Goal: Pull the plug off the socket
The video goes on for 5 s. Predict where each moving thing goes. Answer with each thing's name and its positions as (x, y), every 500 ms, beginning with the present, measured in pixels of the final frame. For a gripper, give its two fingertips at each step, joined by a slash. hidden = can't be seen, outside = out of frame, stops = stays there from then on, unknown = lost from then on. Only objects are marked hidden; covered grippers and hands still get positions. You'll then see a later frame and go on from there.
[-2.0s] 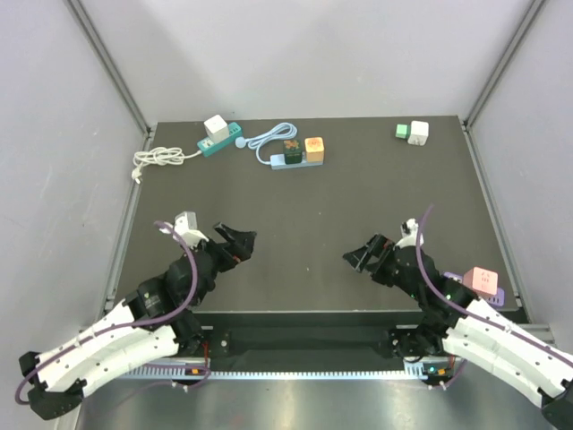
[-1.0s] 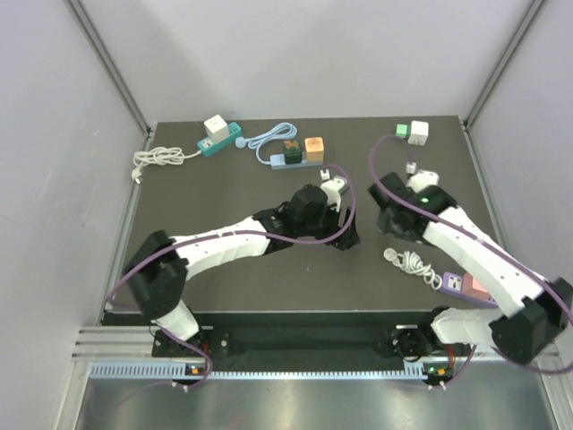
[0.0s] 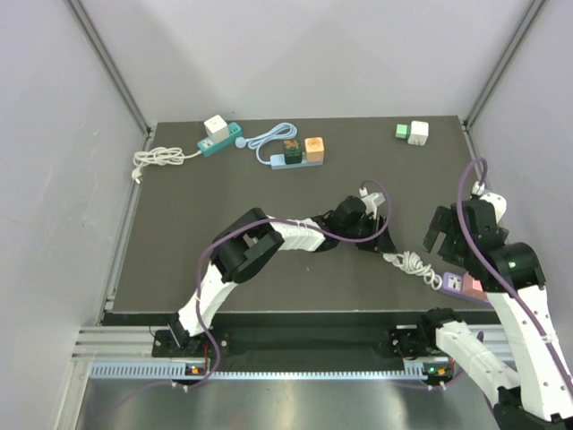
purple power strip: (473, 288) (471, 288) (423, 269) (410, 264) stops
pink cube plug: (480, 282) (478, 281) (430, 262) (415, 257) (408, 254) stops
robot's left gripper: (386, 250)/(397, 251) (387, 253)/(392, 254) (346, 239)/(349, 239) (313, 234)/(332, 237) (360, 233)/(360, 233) (384, 258)/(384, 258) (385, 257)/(385, 257) (385, 256)/(385, 256) (387, 254)/(387, 254) (389, 254)/(389, 254) (394, 252)/(394, 252)
robot's right gripper: (431, 241)/(469, 255) (423, 244)/(459, 257) (409, 246)/(443, 261) (413, 243)/(445, 260) (406, 243)/(437, 258) (399, 244)/(429, 256) (393, 248)/(421, 255) (398, 250)/(420, 255) (399, 250)/(419, 254) (399, 250)/(419, 254) (403, 248)/(423, 251)

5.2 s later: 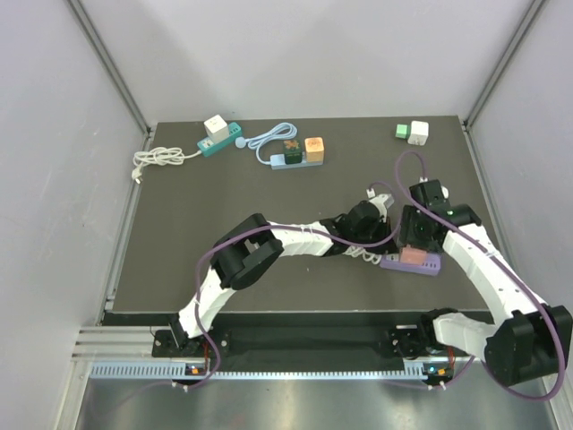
purple power strip: (410, 262) (408, 263) (405, 267) (405, 267) (405, 267) (405, 267) (405, 267) (405, 267) (405, 267) (406, 268) (422, 278)
pink cube plug: (414, 252) (415, 237) (407, 233) (368, 225) (328, 208) (386, 207) (398, 219) (400, 224) stops
robot's left gripper: (396, 251)/(396, 251) (396, 253)/(396, 253) (377, 262)/(380, 263) (307, 219)/(314, 221) (273, 220)/(279, 222) (285, 236)/(291, 237) (288, 236)/(295, 238) (277, 241)/(283, 243) (276, 250)/(282, 252) (284, 256)/(290, 258) (284, 256)/(290, 257)
robot's right gripper: (405, 244)/(425, 248) (410, 230)/(430, 234) (414, 227)/(435, 232) (348, 226)/(366, 226) (330, 193)/(344, 199) (387, 208)/(393, 221) (400, 207)/(410, 230) (386, 183)/(415, 194) (347, 228)/(369, 231) (338, 252)/(361, 252) (360, 253)/(381, 256)

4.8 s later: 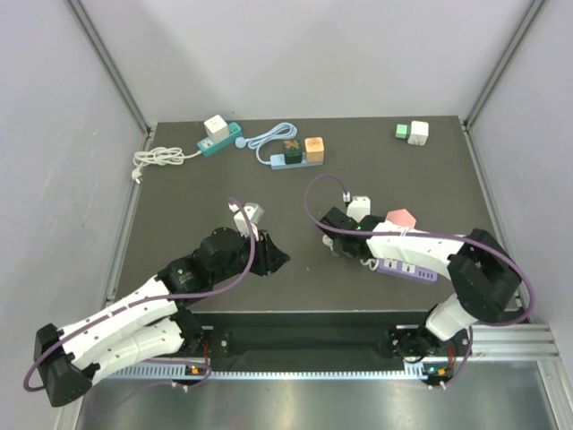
purple power strip: (407, 270) (452, 296) stops
robot's left gripper: (284, 255)/(290, 257) (289, 260)/(294, 261) (287, 256)/(293, 258) (281, 200)/(297, 199) (283, 154)/(300, 154) (287, 143)/(303, 145) (286, 146)/(302, 147) (288, 144)/(303, 145) (292, 143)/(295, 143) stops
robot's right gripper: (347, 249)/(367, 249) (392, 260)/(415, 266) (383, 243)/(416, 250) (342, 175)/(374, 179) (326, 138)/(352, 142) (329, 146)/(353, 149) (328, 146)/(352, 148) (322, 148)/(344, 150) (316, 145)/(334, 147) (307, 146)/(326, 145) (304, 146)/(323, 145)

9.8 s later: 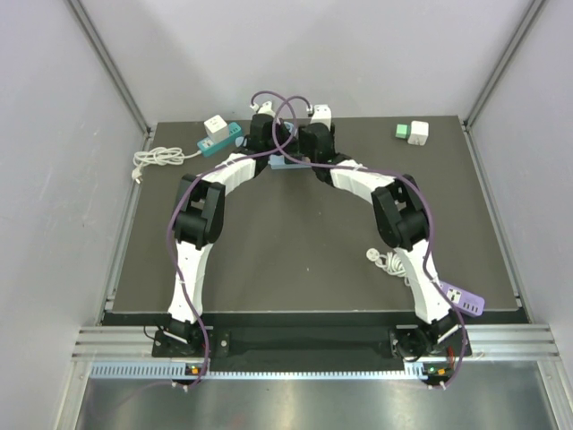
orange cube plug: hidden hidden (361, 162) (365, 195) (359, 208) (368, 211) (375, 214) stops
robot's left gripper: (298, 145)/(298, 145) (298, 145)/(298, 145) (299, 145)/(299, 145) (307, 177)/(307, 177) (304, 181)/(304, 181) (301, 185)/(304, 185) (290, 134)/(293, 134) (282, 140)/(283, 139) (277, 142)/(278, 142) (270, 154)/(278, 149) (264, 163)/(272, 153)
robot's right gripper: (306, 142)/(321, 141) (313, 138)/(329, 138) (368, 138)/(382, 144) (361, 192)/(374, 197) (354, 196)/(367, 199) (358, 192)/(385, 196) (328, 127)/(349, 130) (305, 130)/(309, 131) (306, 144)/(308, 144) (307, 151)/(308, 151) (307, 152)/(308, 152)

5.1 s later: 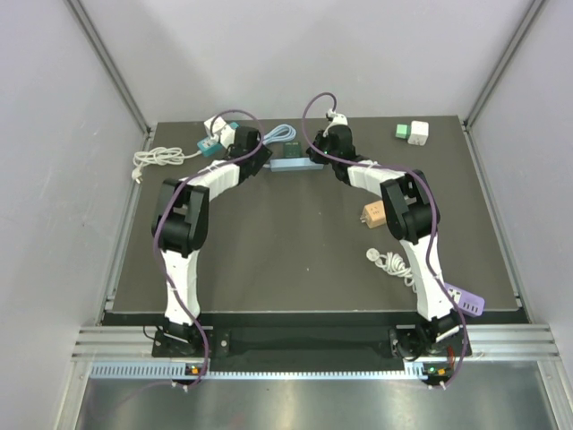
dark green cube plug: (292, 150) (293, 151) (293, 151) (294, 155) (292, 160) (293, 161) (290, 162) (291, 162) (297, 159) (302, 157) (302, 157)
robot's left gripper: (261, 163)/(269, 152) (262, 154)/(269, 138) (269, 177)/(273, 160) (272, 167)/(274, 159) (270, 162)/(274, 157) (272, 155)/(275, 151) (270, 156)/(273, 152) (262, 159)/(267, 155) (267, 161)/(269, 159) (288, 139)/(288, 139) (290, 151)/(290, 151)
robot's right gripper: (307, 152)/(308, 152) (308, 153)/(309, 153) (308, 154)/(308, 154) (306, 157)/(310, 158) (310, 152)/(325, 150) (289, 174)/(302, 167) (291, 181)/(297, 177) (288, 182)/(295, 176) (303, 174)/(311, 169) stops

